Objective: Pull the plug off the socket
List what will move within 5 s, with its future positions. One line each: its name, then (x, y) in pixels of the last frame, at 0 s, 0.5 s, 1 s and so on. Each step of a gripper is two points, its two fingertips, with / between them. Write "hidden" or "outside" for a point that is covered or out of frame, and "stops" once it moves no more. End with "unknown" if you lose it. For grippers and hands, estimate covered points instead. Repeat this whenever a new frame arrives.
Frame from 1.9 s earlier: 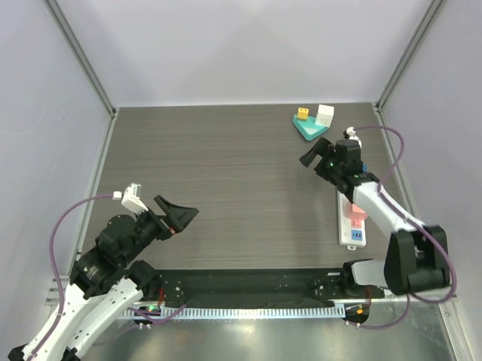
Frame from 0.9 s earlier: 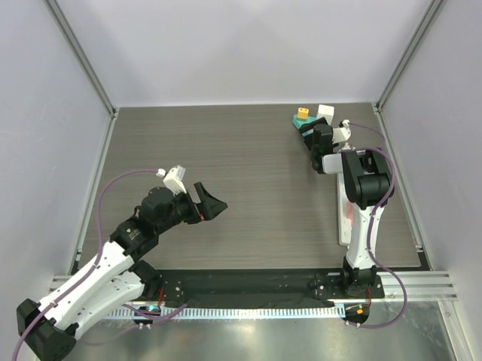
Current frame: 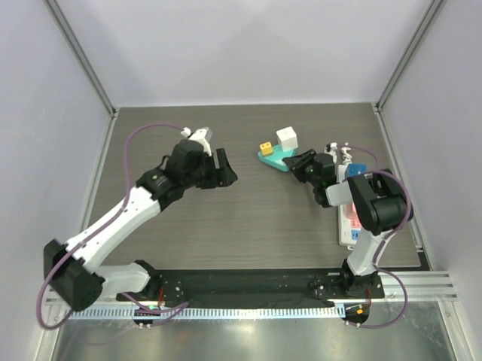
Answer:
teal triangular socket: (279, 158) (262, 177) (255, 185) (255, 185) (257, 180) (256, 177) (257, 174) stops
small yellow plug: (266, 149) hidden (242, 178) (242, 178) (242, 176) (241, 175) (240, 168) hidden hidden hidden hidden
white cube plug: (287, 139) (269, 157) (261, 165) (261, 165) (261, 161) (259, 158) (261, 155) stops
robot's left gripper: (218, 179)/(236, 177) (234, 181)/(250, 177) (231, 185)/(250, 177) (237, 180)/(247, 175) (240, 178)/(249, 173) (239, 178)/(249, 174) (236, 171)/(246, 168) (203, 198)/(213, 194) (170, 205)/(179, 199) (154, 192)/(163, 185) (151, 196)/(160, 190)
robot's right gripper: (284, 160)/(288, 165) (263, 187)/(267, 191) (263, 187)/(268, 190) (263, 187)/(268, 190) (264, 183)/(269, 186) (264, 181)/(270, 184) (263, 177)/(269, 181) stops

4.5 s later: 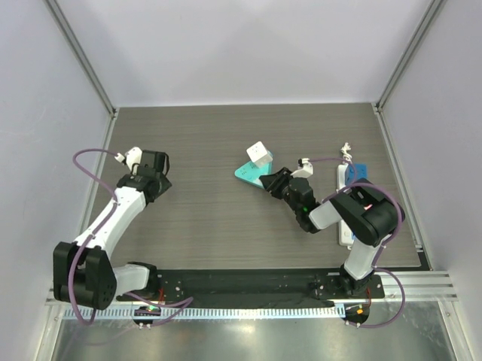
white cube plug: (259, 154) (259, 154) (259, 155) (258, 156) (257, 156) (257, 156) (257, 157) (257, 158) (258, 160) (253, 163) (252, 164)
robot's left gripper: (154, 192)/(163, 185) (151, 196)/(160, 190) (147, 201)/(166, 186) (196, 170)/(215, 158) (234, 154)/(256, 151) (246, 163)/(266, 153) (250, 165)/(268, 153) (255, 164)/(269, 156) (257, 169)/(269, 162) (251, 173)/(265, 167) (245, 174)/(259, 168)
robot's right gripper: (262, 178)/(268, 180) (262, 178)/(268, 180) (261, 178)/(267, 180) (260, 179)/(266, 181) (260, 179)/(266, 182) (260, 179)/(265, 182) (259, 180)/(265, 182) (259, 180)/(265, 183) (261, 182)/(267, 184) (258, 184)/(263, 186) (253, 184)/(259, 186)

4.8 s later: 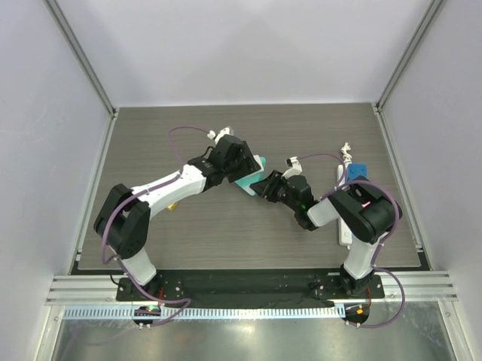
teal triangular socket: (251, 176) (257, 172) (268, 166) (282, 161) (282, 161) (280, 161) (279, 160) (279, 160) (274, 152) (268, 136) (262, 123)
white cube plug: (249, 165) (256, 163) (258, 168) (254, 179) hidden hidden hidden hidden hidden hidden hidden
robot's left gripper: (246, 174)/(260, 168) (250, 174)/(265, 169) (257, 178)/(273, 176) (240, 186)/(257, 185) (188, 201)/(206, 200) (184, 196)/(199, 200) (182, 194)/(194, 200) (178, 193)/(196, 203) (191, 196)/(219, 197) (208, 205)/(233, 207) (229, 175)/(254, 176)
robot's right gripper: (254, 184)/(260, 186) (258, 181)/(265, 183) (265, 182)/(271, 184) (283, 173)/(288, 176) (280, 172)/(286, 175) (279, 172)/(284, 175) (277, 172)/(283, 175) (277, 172)/(282, 174) (274, 168)/(280, 171) (266, 143)/(271, 147) (262, 134)/(266, 137)

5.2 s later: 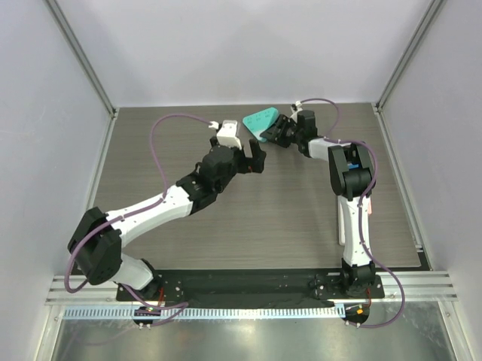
white power strip: (351, 206) (351, 206) (351, 206) (351, 206) (351, 206) (350, 205) (347, 204) (318, 200) (306, 200) (306, 200) (301, 202)
pink cube plug: (359, 208) (359, 208) (359, 208) (359, 208) (359, 208) (357, 207) (353, 205) (324, 202) (312, 202) (311, 202) (306, 204)
blue cube plug: (355, 174) (355, 174) hidden hidden (355, 174) (355, 174) (352, 173) (321, 169) (311, 169) stops
robot's left gripper: (239, 150)/(265, 153) (231, 153)/(256, 158) (220, 157)/(246, 163) (223, 159)/(248, 166) (224, 159)/(249, 166) (223, 159)/(248, 166) (225, 159)/(250, 166) (226, 159)/(251, 167) (233, 160)/(257, 167) (244, 163)/(265, 170) (248, 165)/(269, 172)
robot's right gripper: (260, 136)/(268, 140) (265, 141)/(281, 148) (305, 151)/(329, 162) (363, 173)/(384, 194) (374, 184)/(387, 209) (367, 191)/(376, 215) (354, 191)/(362, 212) (320, 186)/(330, 205) (310, 180)/(323, 199) (314, 198)/(327, 216) (299, 207)/(312, 222)

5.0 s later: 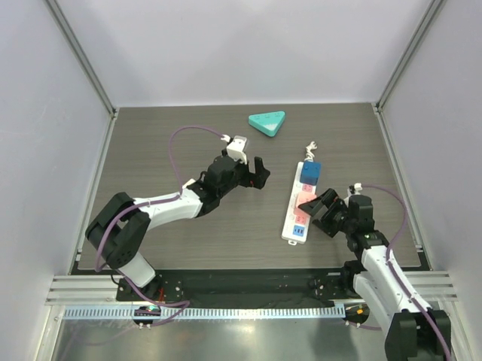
white power strip: (301, 202) (294, 202) stops
pink cube plug: (306, 204) (296, 204) (296, 204) (296, 204) hidden hidden hidden (288, 202) (290, 202) (290, 202) (286, 199)
robot's left gripper: (248, 165)/(269, 172) (249, 165)/(270, 172) (273, 175)/(291, 187) (285, 186)/(307, 203) (290, 191)/(312, 208) (292, 196)/(306, 208) (288, 195)/(302, 206) (282, 195)/(296, 205) (282, 196)/(296, 204) (284, 197)/(297, 205) (280, 195)/(294, 200)
robot's right gripper: (299, 207)/(312, 222) (283, 211)/(299, 223) (316, 190)/(336, 205) (336, 147)/(354, 166) (336, 156)/(357, 173) (324, 159)/(344, 174) (316, 172)/(334, 186) (306, 194)/(319, 206) (301, 195)/(310, 206) (297, 195)/(303, 203) (297, 195)/(301, 200)

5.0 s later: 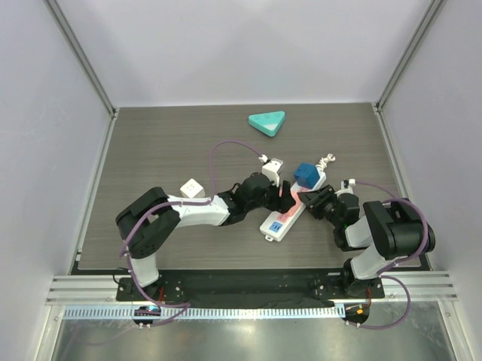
white power strip: (293, 203) (288, 204) (287, 203) (286, 203) stops
pink cube plug: (286, 199) (280, 196) hidden hidden hidden hidden (228, 169) stops
robot's left gripper: (281, 195)/(294, 201) (272, 188)/(287, 196) (248, 180)/(264, 184) (219, 176)/(236, 176) (210, 179)/(226, 177) (207, 180)/(231, 177) (229, 176)/(254, 178) (267, 174)/(290, 184) (285, 172)/(307, 182) (293, 171)/(306, 176) (292, 172)/(306, 177)
robot's right gripper: (298, 195)/(301, 200) (293, 195)/(297, 201) (292, 195)/(296, 200) (290, 196)/(293, 201) stops

